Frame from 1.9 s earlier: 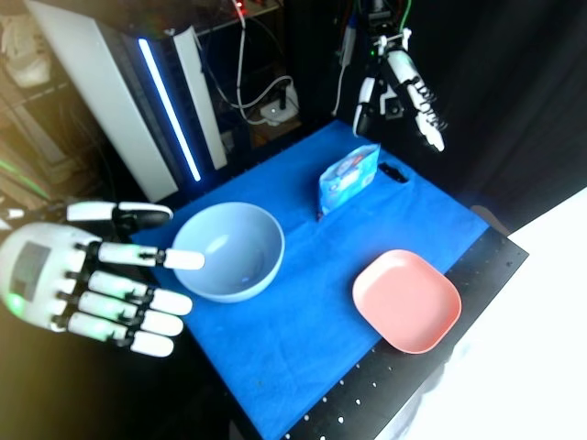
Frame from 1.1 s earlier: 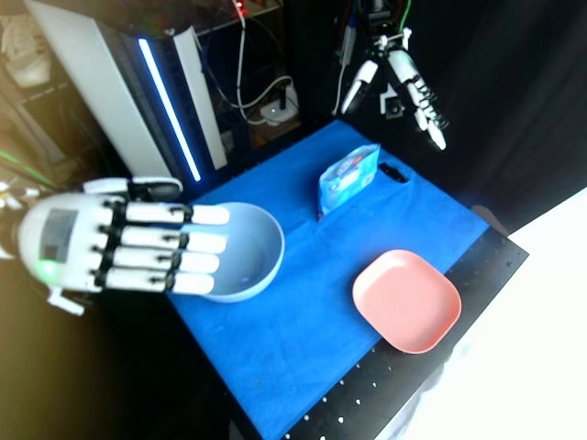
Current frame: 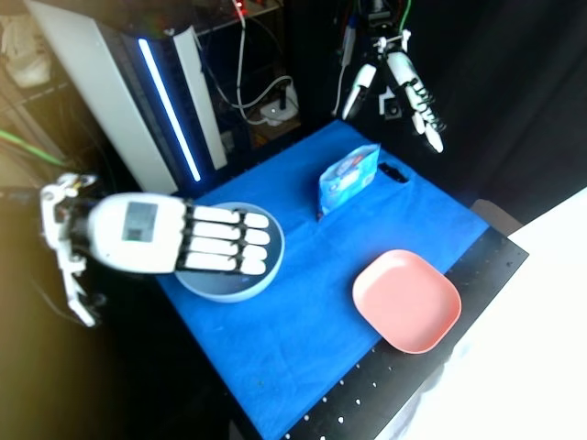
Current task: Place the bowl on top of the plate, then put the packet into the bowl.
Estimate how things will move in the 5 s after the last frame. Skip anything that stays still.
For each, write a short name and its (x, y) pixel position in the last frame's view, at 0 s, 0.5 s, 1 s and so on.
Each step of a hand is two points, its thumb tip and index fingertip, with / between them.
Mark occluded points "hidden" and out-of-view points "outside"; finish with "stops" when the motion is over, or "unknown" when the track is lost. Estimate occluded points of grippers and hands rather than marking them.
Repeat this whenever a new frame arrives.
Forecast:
light blue bowl: (228, 252) (228, 252) (243, 250) (233, 269) (244, 261) (292, 269) (359, 267) (391, 281) (404, 297) (424, 291) (436, 290)
pink square plate: (406, 302) (406, 302) (406, 302) (406, 302) (406, 302) (406, 302) (406, 302) (406, 302) (406, 302) (404, 303) (418, 305)
left robot hand: (194, 205)/(268, 222) (204, 226)/(251, 246) (215, 220)/(244, 238) (223, 225)/(257, 238) (229, 202)/(269, 220) (273, 203)/(310, 224) (336, 207)/(363, 229) (373, 225)/(390, 243) (390, 241)/(404, 258) (399, 236)/(415, 255) (406, 232)/(436, 249)
right robot hand: (346, 118)/(440, 151) (346, 118)/(440, 151) (347, 121)/(439, 152) (347, 121)/(439, 152) (345, 120)/(437, 153) (344, 119)/(437, 153) (344, 121)/(436, 156) (339, 124)/(434, 159) (337, 127)/(432, 166) stops

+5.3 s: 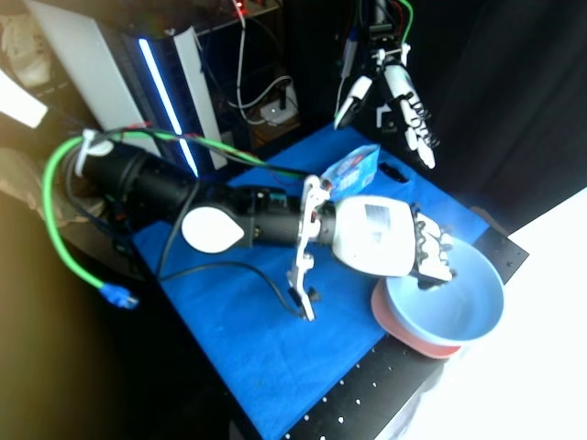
blue plastic packet: (349, 180) (349, 180) (349, 180) (347, 178) (344, 176) (378, 144) (447, 199) (471, 244) (427, 273) stops
left robot hand: (410, 229)/(448, 246) (395, 219)/(446, 243) (343, 193)/(423, 212) (301, 196)/(375, 218) (264, 208)/(321, 236) (256, 215)/(308, 244) (257, 214)/(308, 244) (259, 217)/(310, 252) (258, 216)/(309, 248) (255, 220)/(306, 251) (220, 197)/(263, 224)
right robot hand: (337, 128)/(432, 167) (337, 128)/(432, 167) (334, 132)/(430, 174) (340, 143)/(395, 180) (348, 155)/(351, 184) (382, 117)/(388, 147) (442, 165)/(461, 212) (453, 227)/(493, 261) (422, 228)/(506, 280) (386, 168)/(525, 208) (337, 119)/(453, 162)

